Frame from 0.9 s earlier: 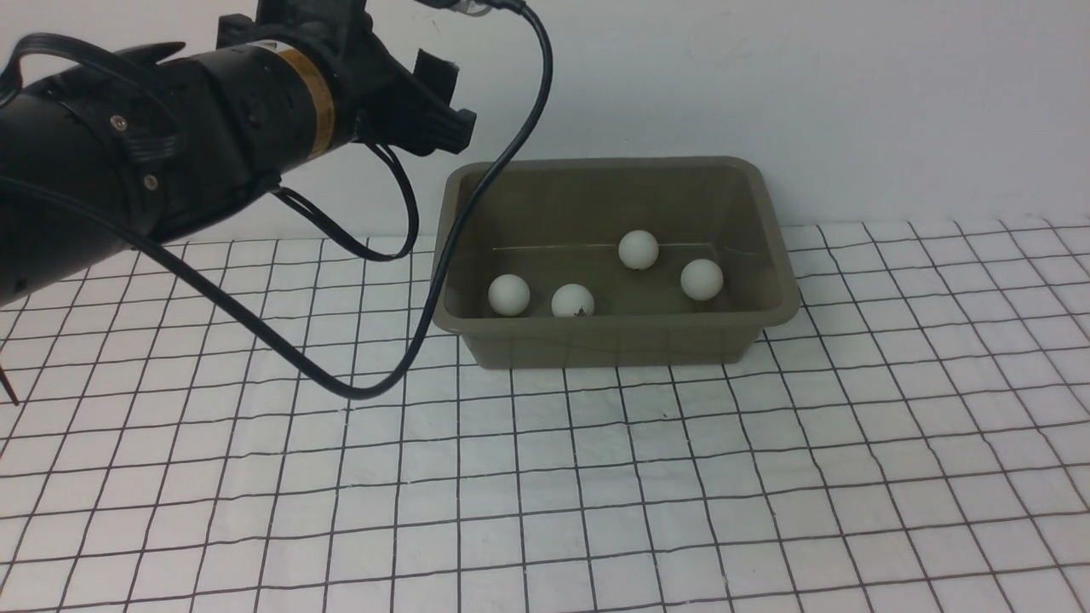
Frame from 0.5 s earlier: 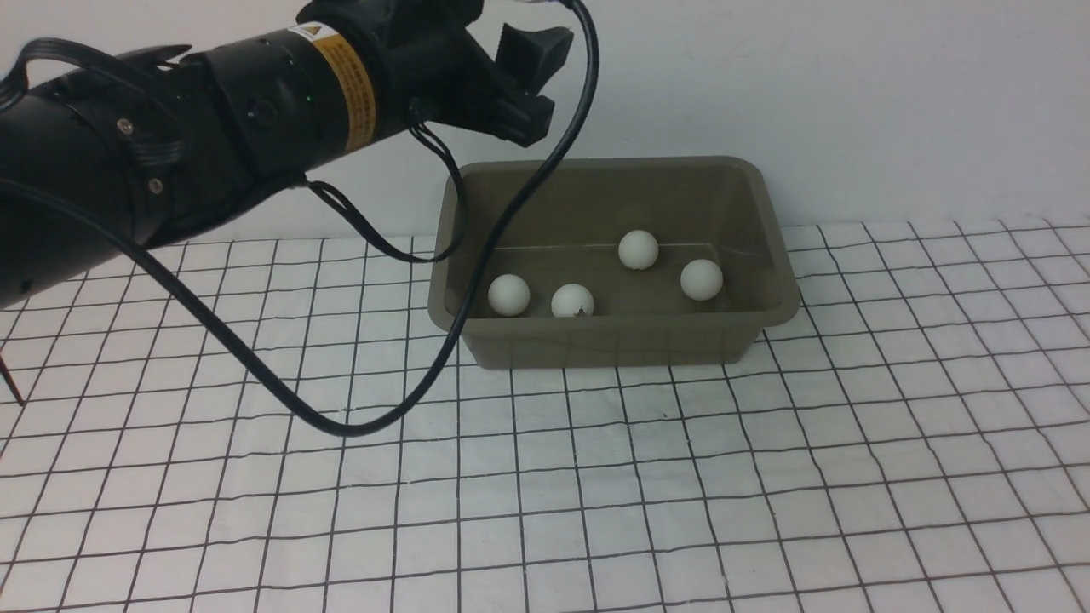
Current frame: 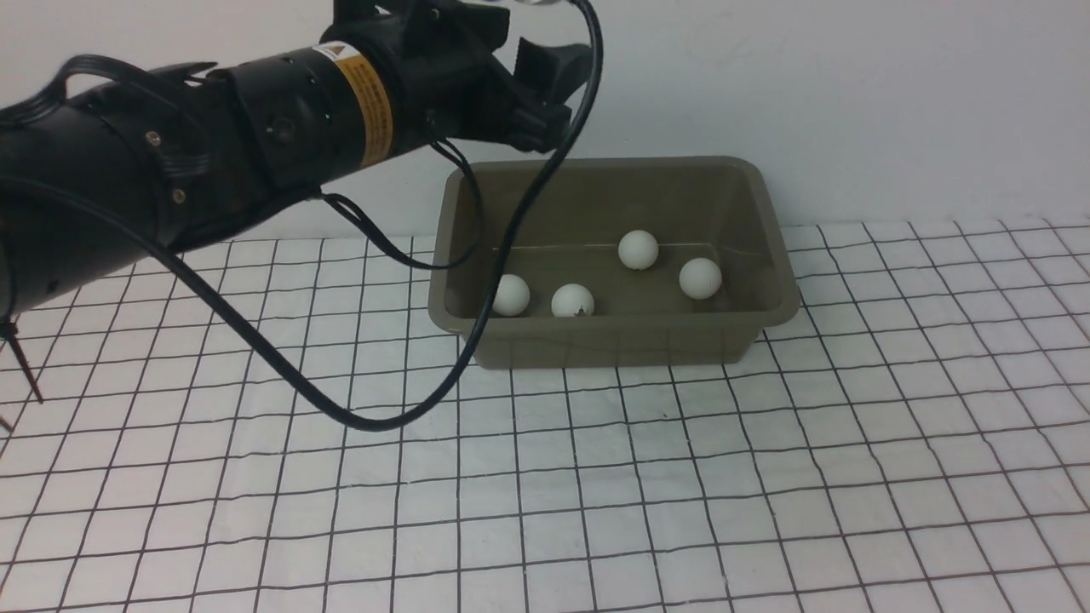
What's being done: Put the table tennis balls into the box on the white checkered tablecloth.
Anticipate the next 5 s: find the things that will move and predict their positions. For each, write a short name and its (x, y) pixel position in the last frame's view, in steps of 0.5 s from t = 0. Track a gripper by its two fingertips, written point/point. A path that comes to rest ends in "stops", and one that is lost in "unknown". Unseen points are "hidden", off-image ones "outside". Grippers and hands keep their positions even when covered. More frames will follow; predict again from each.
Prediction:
robot's left gripper: (522, 44)/(587, 80) outside outside outside outside (56, 262)/(162, 283) outside/(38, 427) (99, 596)/outside outside outside outside

